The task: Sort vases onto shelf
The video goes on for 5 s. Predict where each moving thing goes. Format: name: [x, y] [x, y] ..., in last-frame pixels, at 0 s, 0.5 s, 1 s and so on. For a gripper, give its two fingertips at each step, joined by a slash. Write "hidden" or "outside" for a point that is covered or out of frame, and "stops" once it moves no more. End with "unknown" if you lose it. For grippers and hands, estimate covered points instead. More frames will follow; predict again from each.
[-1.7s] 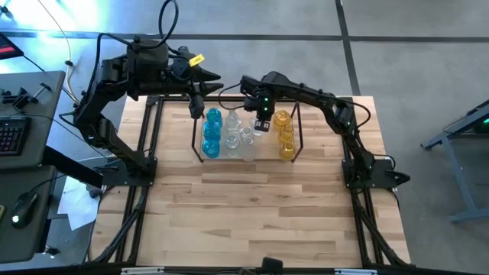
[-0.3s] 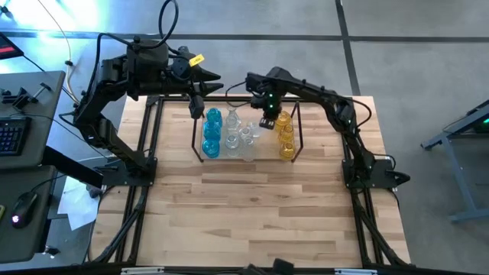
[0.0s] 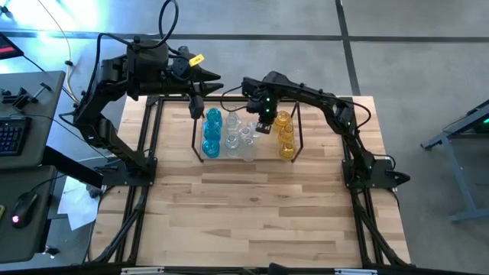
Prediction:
robot's right gripper: [266, 125]/[266, 125] [267, 131]/[267, 131] [262, 133]/[262, 133] [262, 131]/[262, 131] [262, 128]/[262, 128] [260, 127]/[260, 127] [256, 126]/[256, 126] [259, 126]/[259, 126] [261, 116]/[261, 116] [279, 94]/[279, 94] [275, 132]/[275, 132]

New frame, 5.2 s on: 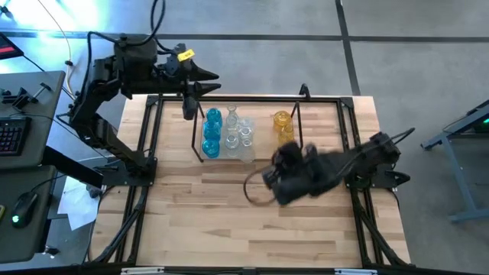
robot's left gripper: [220, 78]/[221, 85] [185, 69]/[186, 77] [158, 69]/[159, 77] [160, 76]/[160, 84] [160, 78]/[160, 86] [160, 78]/[160, 86] [160, 78]/[160, 86] [138, 79]/[137, 88] [102, 99]/[101, 107] [89, 114]/[89, 120] [120, 145]/[120, 150]
robot's right gripper: [276, 155]/[276, 155] [243, 180]/[243, 180] [243, 176]/[243, 176] [243, 167]/[243, 167] [243, 162]/[243, 162] [242, 158]/[242, 158] [242, 158]/[242, 158] [228, 161]/[228, 161] [269, 147]/[269, 147] [325, 154]/[325, 154] [337, 165]/[337, 165]

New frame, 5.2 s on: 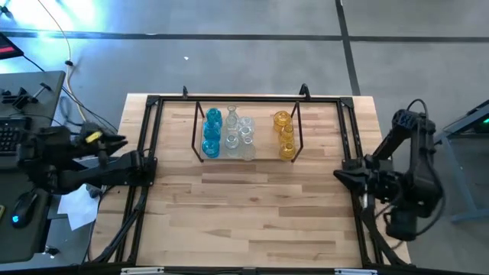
robot's left gripper: [126, 139]/[127, 143] [164, 131]/[165, 134] [170, 134]/[171, 137] [171, 136]/[171, 136] [170, 130]/[170, 131] [170, 132]/[170, 134] [171, 136]/[172, 137] [170, 137]/[171, 139] [178, 152]/[177, 155] [192, 143]/[193, 146] [193, 136]/[194, 140]
robot's right gripper: [335, 172]/[335, 172] [328, 177]/[328, 177] [321, 177]/[321, 177] [328, 193]/[328, 193] [382, 210]/[382, 210] [341, 158]/[341, 158] [329, 162]/[329, 162] [309, 170]/[309, 170] [307, 168]/[307, 168] [307, 168]/[307, 168] [307, 156]/[307, 156]

